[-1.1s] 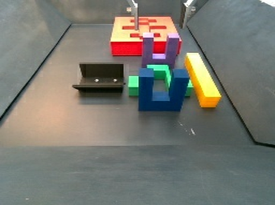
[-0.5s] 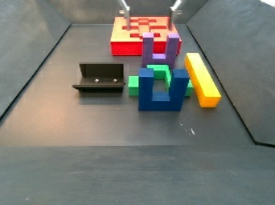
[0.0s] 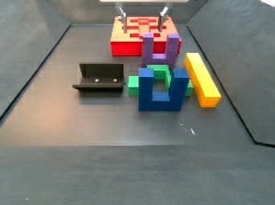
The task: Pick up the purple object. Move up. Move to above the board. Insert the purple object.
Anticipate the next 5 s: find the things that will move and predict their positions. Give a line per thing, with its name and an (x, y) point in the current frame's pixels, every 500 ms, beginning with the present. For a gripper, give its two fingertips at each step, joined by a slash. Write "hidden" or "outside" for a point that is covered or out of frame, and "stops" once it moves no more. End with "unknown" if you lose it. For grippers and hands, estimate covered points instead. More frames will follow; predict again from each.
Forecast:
purple U-shaped block: (160, 52) (160, 52) (160, 52) (160, 52) (161, 52) (161, 51) (162, 51) (163, 49) (165, 38) (169, 1) hidden
gripper: (125, 30)/(157, 30) (128, 29)/(158, 28) (129, 34)/(158, 34) (131, 40)/(159, 39) (133, 47)/(160, 46) (141, 48)/(154, 48) (142, 49)/(155, 48) (144, 47)/(156, 46) (143, 33)/(156, 32) outside outside

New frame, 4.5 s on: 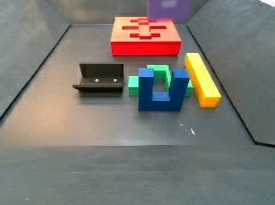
purple U-shaped block: (169, 1) hidden hidden hidden hidden hidden hidden (146, 0) (145, 1) (143, 4) (141, 6)
gripper: outside outside outside outside outside outside outside outside outside outside (126, 1)/(136, 1)

